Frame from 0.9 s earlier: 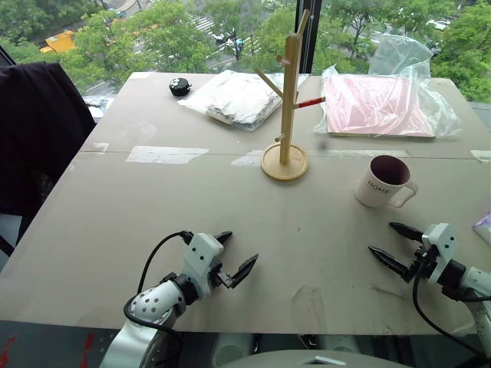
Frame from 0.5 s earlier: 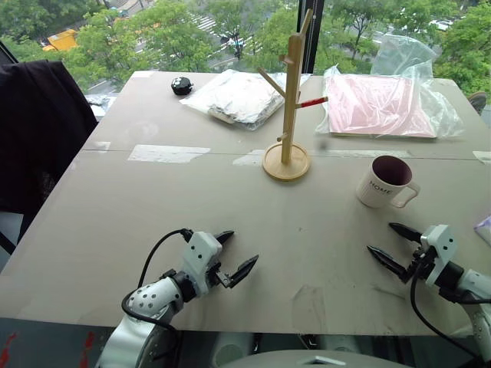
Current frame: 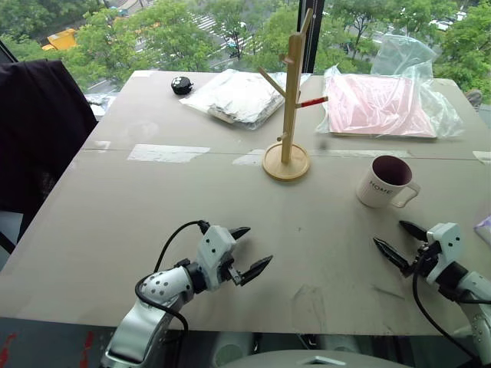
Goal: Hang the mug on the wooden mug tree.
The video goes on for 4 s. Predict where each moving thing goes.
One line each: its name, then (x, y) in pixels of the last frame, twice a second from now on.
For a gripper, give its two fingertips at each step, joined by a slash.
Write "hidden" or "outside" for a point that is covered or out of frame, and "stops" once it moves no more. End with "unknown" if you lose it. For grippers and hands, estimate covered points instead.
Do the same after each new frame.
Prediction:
pale pink HOME mug: (384, 181) (384, 181) (382, 179) (377, 182) (371, 187) (332, 136) (318, 121) (308, 127) (304, 131)
left gripper: (250, 228)/(272, 256) (278, 202)/(298, 237) (287, 203)/(307, 241) (286, 199)/(309, 235) (282, 193)/(308, 227) (253, 153)/(290, 174) (248, 147)/(288, 164) (252, 149)/(292, 168) (236, 181)/(271, 198)
right gripper: (399, 221)/(373, 238) (417, 199)/(385, 208) (416, 192)/(384, 199) (405, 187)/(384, 194) (391, 182)/(383, 189) (345, 110)/(341, 118) (326, 90)/(324, 98) (316, 80)/(313, 105) (346, 109)/(336, 141)

